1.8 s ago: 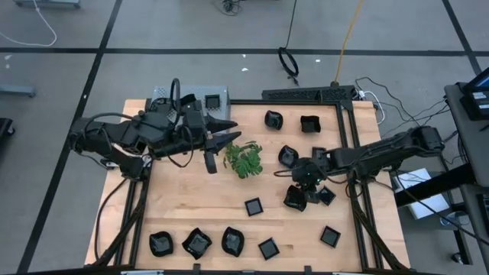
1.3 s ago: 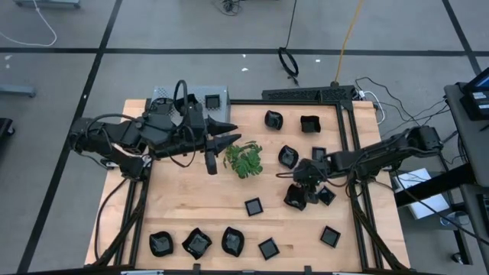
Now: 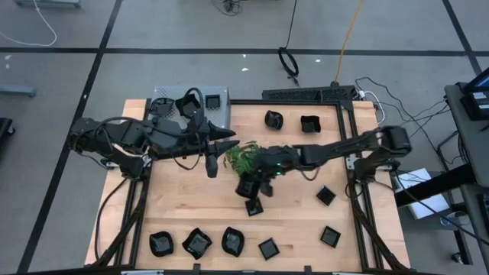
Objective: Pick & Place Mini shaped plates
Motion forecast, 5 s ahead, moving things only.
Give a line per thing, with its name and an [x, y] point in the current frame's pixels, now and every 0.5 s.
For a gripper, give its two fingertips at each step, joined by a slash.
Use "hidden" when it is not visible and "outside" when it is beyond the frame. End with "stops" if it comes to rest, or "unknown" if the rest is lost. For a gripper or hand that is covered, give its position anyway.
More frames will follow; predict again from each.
black wavy square plate: [248, 186] [236, 193] [227, 199] [228, 202] [231, 197] [233, 196] [234, 196] [234, 196] [234, 196] hidden hidden
robot's left gripper: [237, 132]/[240, 140] [237, 133]/[239, 140] [237, 132]/[239, 141] [237, 132]/[239, 141] [237, 133]/[239, 141] [237, 133]/[239, 141] [237, 133]/[239, 141] [229, 159]/[229, 168] [222, 181]/[218, 193] [225, 194]/[219, 201] [229, 201]/[223, 207]
robot's right gripper: [246, 177]/[246, 177] [230, 185]/[230, 185] [228, 191]/[228, 191] [229, 196]/[229, 196] [235, 190]/[235, 190] [238, 187]/[238, 187] [237, 193]/[240, 188] [248, 174]/[251, 168] [283, 143]/[286, 136] [312, 127]/[317, 121] [310, 139]/[314, 133]

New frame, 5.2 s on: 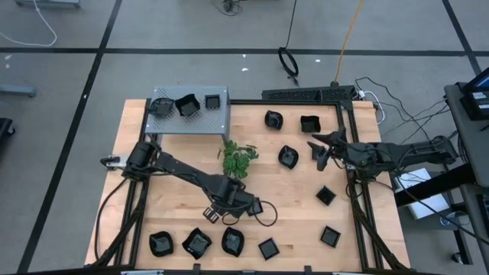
black wavy square plate: hidden hidden [235, 191] [236, 176] [216, 121] hidden hidden hidden hidden hidden [188, 103]
robot's left gripper: [227, 201]/[222, 207] [228, 196]/[224, 202] [226, 198]/[226, 199] [231, 193]/[231, 194] [222, 132]/[222, 133] [194, 104]/[194, 104] [186, 110]/[186, 110] [185, 107]/[185, 108] [191, 108]/[194, 112] [188, 102]/[191, 107] [190, 141]/[195, 148]

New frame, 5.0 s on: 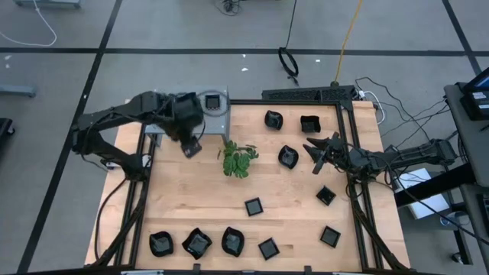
black wavy square plate: [197, 244] [197, 244] [197, 244] [197, 244] [197, 244] [201, 244] [212, 216] [214, 148] [198, 108] [188, 97] [187, 99]
robot's left gripper: [190, 141]/[195, 148] [189, 191]/[196, 198] [186, 214]/[192, 223] [187, 227]/[192, 235] [191, 232]/[196, 239] [196, 235]/[196, 235] [207, 205]/[207, 205] [206, 142]/[206, 142] [188, 104]/[188, 104] [177, 95]/[178, 95] [175, 99]/[176, 99]

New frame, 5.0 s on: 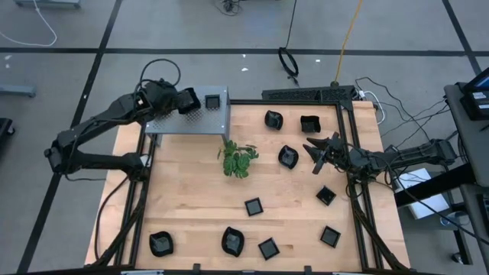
robot's left gripper: [175, 99]/[176, 99] [176, 98]/[177, 97] [176, 95]/[182, 94] [189, 99]/[196, 100] [212, 113]/[217, 117] [238, 158]/[242, 162] [242, 208]/[248, 211] [232, 238]/[238, 241] [220, 232]/[226, 235] stops

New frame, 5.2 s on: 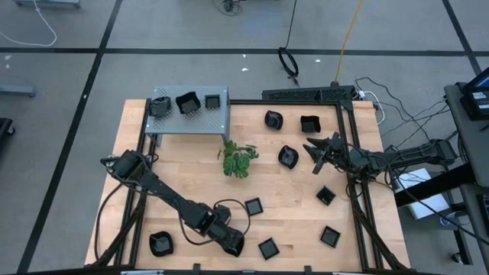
black leaf-shaped plate: [233, 241] [234, 241] [238, 217] [237, 162] [216, 132] [190, 112] [166, 96] [163, 98] [161, 100] stops
robot's left gripper: [223, 234]/[227, 237] [227, 235]/[227, 236] [231, 212]/[231, 212] [232, 155]/[232, 155] [205, 105]/[205, 105] [166, 95]/[167, 95] [159, 104]/[159, 104] [152, 106]/[152, 106] [148, 108]/[148, 107] [149, 110]/[150, 109] [151, 111]/[153, 107]

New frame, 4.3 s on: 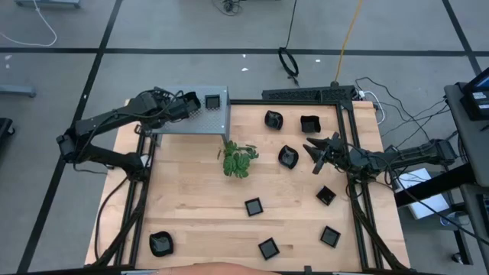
robot's left gripper: [148, 109]/[148, 108] [151, 110]/[152, 109] [151, 109]/[154, 102] [176, 108]/[183, 105] [198, 143]/[201, 149] [192, 180]/[191, 188] [173, 218]/[168, 226] [165, 224]/[160, 231] [172, 232]/[166, 239] [173, 234]/[167, 241] [172, 236]/[171, 237]

